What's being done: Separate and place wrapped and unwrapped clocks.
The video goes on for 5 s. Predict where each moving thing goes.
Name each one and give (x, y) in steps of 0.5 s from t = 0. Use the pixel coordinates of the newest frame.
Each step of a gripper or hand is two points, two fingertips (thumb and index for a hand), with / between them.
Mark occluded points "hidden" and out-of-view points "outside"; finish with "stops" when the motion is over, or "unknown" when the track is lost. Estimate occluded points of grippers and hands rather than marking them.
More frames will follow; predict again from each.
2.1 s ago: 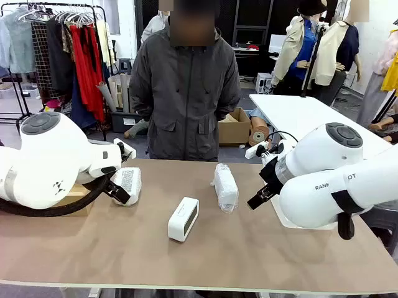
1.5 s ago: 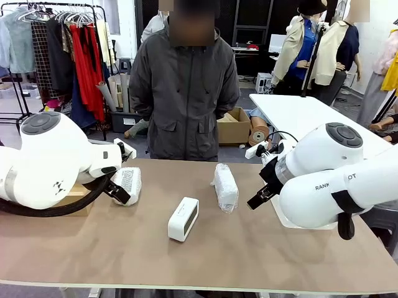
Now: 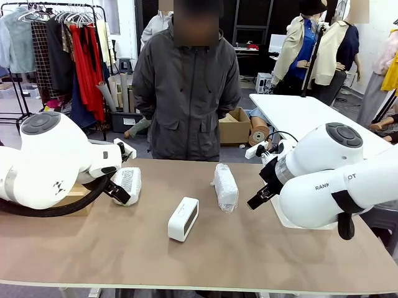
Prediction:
robot's left gripper: (125, 203)/(105, 189) (126, 205)/(106, 191) (125, 204)/(110, 188) (112, 183)/(108, 163) (112, 182)/(109, 161) (111, 181)/(109, 160) (110, 179)/(109, 158) (99, 159)/(105, 138) (96, 149)/(101, 133) (93, 145)/(99, 131) (92, 145)/(99, 131)
robot's right gripper: (269, 192)/(250, 206) (268, 193)/(249, 207) (250, 198)/(231, 207) (245, 179)/(232, 187) (244, 171)/(235, 179) (244, 171)/(234, 179) (239, 163)/(233, 173) (236, 145)/(238, 159) (245, 130)/(250, 146) (256, 124)/(261, 139) (264, 119)/(267, 133)

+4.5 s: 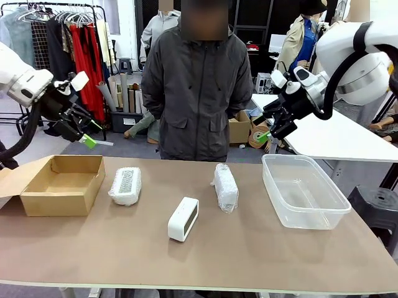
hand on the left: outside outside outside (156, 151)/(155, 155) (153, 152)/(148, 156) (145, 142)/(139, 148) (143, 140)/(137, 147) (147, 144)/(139, 153) (142, 143)/(135, 151) stops
robot's left gripper: (93, 145)/(99, 131) (92, 145)/(99, 131) (87, 141)/(93, 126) (88, 136)/(93, 122) (88, 136)/(93, 122) (88, 136)/(93, 122) (88, 136)/(93, 122) (88, 136)/(93, 122) (88, 136)/(93, 122) (95, 135)/(93, 123) (123, 140)/(108, 133)
robot's right gripper: (256, 124)/(261, 139) (264, 119)/(267, 133) (272, 116)/(274, 128) (276, 117)/(278, 129) stops

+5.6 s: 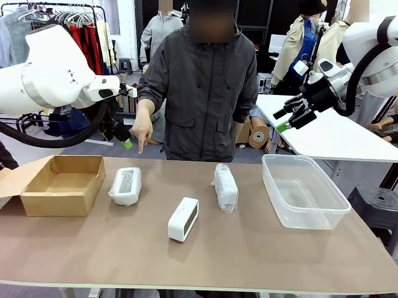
hand on the left: (146, 144)/(140, 153) (150, 141)/(144, 151) (150, 140)/(144, 150) (150, 139)/(143, 150) (148, 140)/(142, 151) (148, 142)/(141, 152) (148, 143)/(141, 154) (148, 143)/(141, 154) (150, 143)/(143, 152) (155, 145)/(149, 149) (162, 148)/(158, 149)
robot's left gripper: (128, 148)/(112, 139) (125, 150)/(106, 143) (139, 159)/(114, 156) (146, 164)/(122, 159) (150, 167)/(126, 163) (146, 170)/(121, 168) (141, 176)/(116, 175) (141, 180)/(116, 179) (139, 182)/(115, 181) (139, 185)/(115, 184) (139, 188)/(115, 187)

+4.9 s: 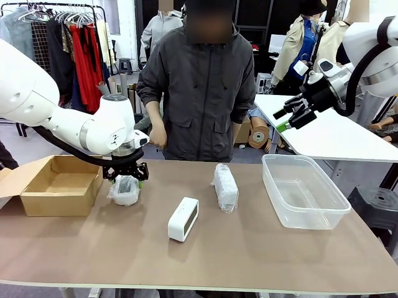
bubble-wrapped white clock: (125, 187) (122, 187) (119, 184) (117, 161) (106, 135) (104, 119) (105, 107) (104, 107) (104, 107) (104, 108) (100, 120)
robot's left gripper: (140, 187)/(116, 186) (134, 189)/(113, 186) (133, 185)/(113, 182) (132, 164)/(111, 159) (123, 136)/(100, 130) (120, 111)/(98, 104) (122, 109)/(100, 101) (122, 109)/(100, 101) (122, 109)/(100, 101) (122, 109)/(100, 101) (120, 118)/(99, 110)

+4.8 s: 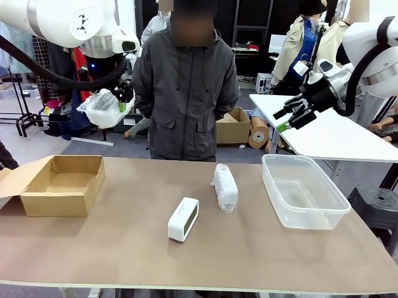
bubble-wrapped white clock: (104, 109) (93, 136) (73, 152) (61, 155) (60, 155) (59, 163) (53, 170) (52, 173) (51, 176) (50, 179) (51, 180)
robot's left gripper: (122, 110)/(100, 102) (112, 137)/(90, 130) (87, 157)/(64, 150) (73, 154)/(51, 149) (74, 155)/(52, 150) (73, 163)/(51, 158) (65, 173)/(42, 169) (64, 175)/(42, 170) (64, 178)/(42, 173) (63, 182)/(42, 176) (66, 184)/(45, 178)

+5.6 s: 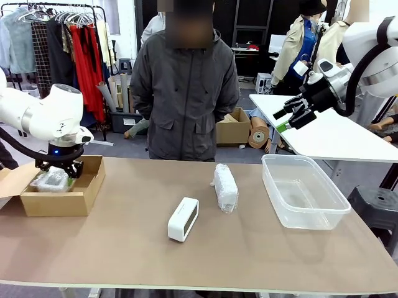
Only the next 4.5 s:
robot's left gripper: (67, 185)/(45, 179) (69, 183)/(44, 175) (73, 172)/(47, 165) (77, 160)/(51, 156) (76, 157)/(50, 153) (76, 158)/(50, 154) (86, 152)/(65, 148) (91, 137)/(85, 129) (89, 121)/(96, 109) (91, 112)/(101, 102)

